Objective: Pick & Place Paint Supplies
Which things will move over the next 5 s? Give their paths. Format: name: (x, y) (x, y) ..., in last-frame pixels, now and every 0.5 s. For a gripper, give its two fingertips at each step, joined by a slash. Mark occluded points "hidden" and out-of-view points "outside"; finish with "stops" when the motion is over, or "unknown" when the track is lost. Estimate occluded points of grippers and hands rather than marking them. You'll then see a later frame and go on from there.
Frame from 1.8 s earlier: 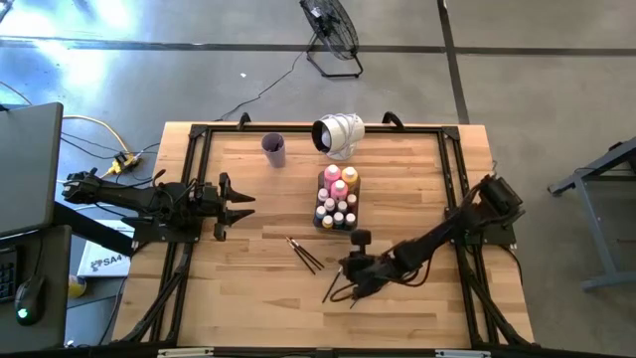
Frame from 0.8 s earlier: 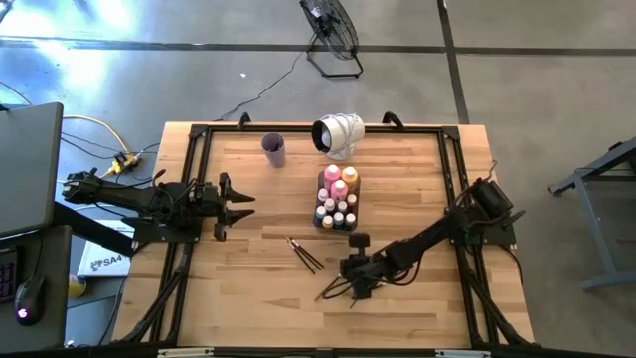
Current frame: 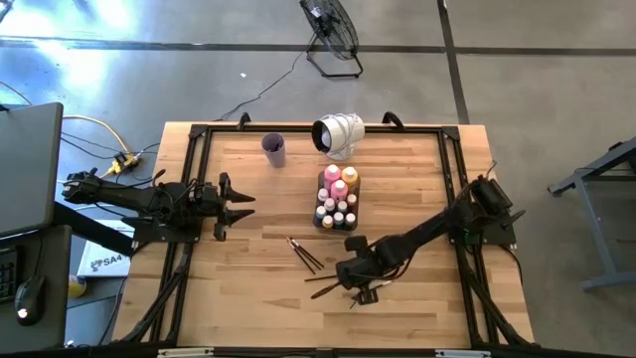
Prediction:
thin black paintbrush: (329, 277) (329, 277) (329, 277) (329, 277) (329, 277) (330, 271) (328, 262) (325, 248) (313, 236) (304, 241) (301, 247)
robot's left gripper: (256, 200)/(255, 211) (256, 200)/(255, 211) (256, 200)/(255, 211) (256, 200)/(255, 211) (256, 200)/(255, 211) (256, 200)/(255, 211) (255, 212)/(253, 223) (254, 206)/(252, 217) (257, 205)/(255, 214) (269, 210)/(267, 215) (286, 237)/(284, 241)
robot's right gripper: (350, 275)/(350, 275) (350, 272)/(349, 270) (351, 277)/(349, 269) (351, 275)/(350, 269) (352, 274)/(352, 269) (354, 270)/(354, 270) (355, 262)/(355, 262) (352, 245)/(352, 245) (340, 228)/(340, 227) (333, 225)/(333, 225) (324, 230)/(323, 230)

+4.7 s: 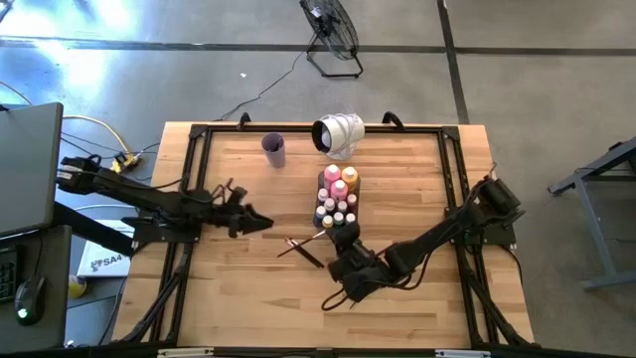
robot's left gripper: (274, 223)/(273, 226) (294, 245)/(292, 249) (297, 252)/(297, 255) (294, 263)/(294, 267) (296, 264)/(296, 267) (297, 263)/(297, 264) (296, 264)/(296, 264) (296, 264)/(296, 264) (298, 260)/(298, 260) (305, 242)/(305, 243) (306, 236)/(306, 237)
robot's right gripper: (327, 228)/(327, 228) (324, 231)/(324, 231) (327, 236)/(327, 236) (326, 232)/(326, 232) (326, 232)/(326, 232) (326, 232)/(326, 232) (327, 237)/(327, 237) (326, 239)/(326, 237) (337, 237)/(339, 230) (326, 250)/(327, 242) (313, 244)/(314, 235)

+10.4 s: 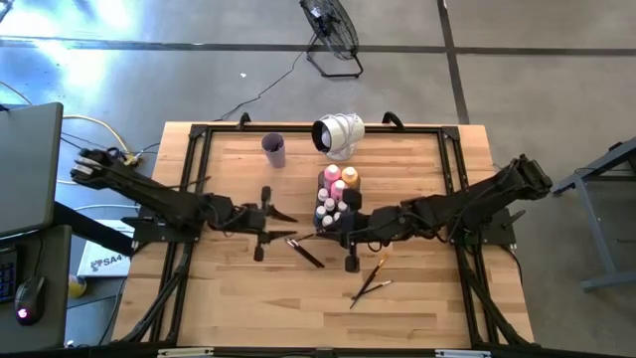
thin black paintbrush: (305, 238) (304, 236) (306, 235) (308, 236) (308, 236) (308, 236) (296, 210) (284, 185) (271, 159) (274, 150) (276, 141)
robot's left gripper: (299, 223)/(298, 232) (294, 225)/(293, 235) (304, 225)/(304, 234) (312, 228)/(311, 237) (317, 230)/(316, 238) (317, 233)/(317, 234) (316, 235)/(316, 236) (306, 210)/(306, 211) (280, 148)/(280, 148) (279, 119)/(280, 120) (279, 128)/(279, 128)
robot's right gripper: (317, 232)/(317, 231) (314, 224)/(314, 224) (310, 230)/(310, 230) (312, 230)/(312, 230) (312, 230)/(312, 230) (312, 229)/(312, 229) (312, 230)/(312, 227) (339, 227)/(339, 222) (362, 233)/(362, 233) (373, 252)/(373, 252) (372, 249)/(372, 249)

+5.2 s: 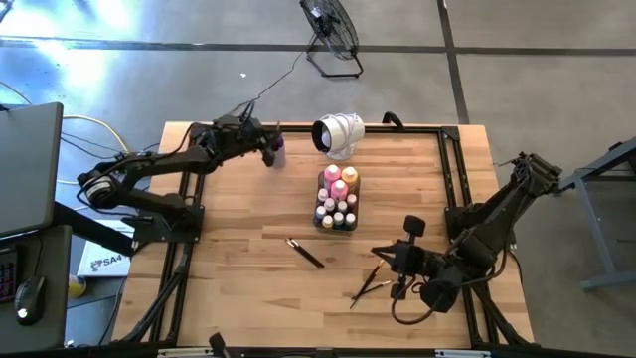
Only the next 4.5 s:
thin black paintbrush: (277, 137) (277, 142) (276, 149) stops
robot's left gripper: (280, 131)/(281, 132) (279, 126)/(283, 130) (280, 119)/(284, 127) (264, 170)/(264, 171) (272, 212)/(272, 212) (278, 235)/(278, 235) (289, 229)/(287, 236) (293, 227)/(290, 235) (292, 232)/(289, 239) (294, 235)/(291, 242)

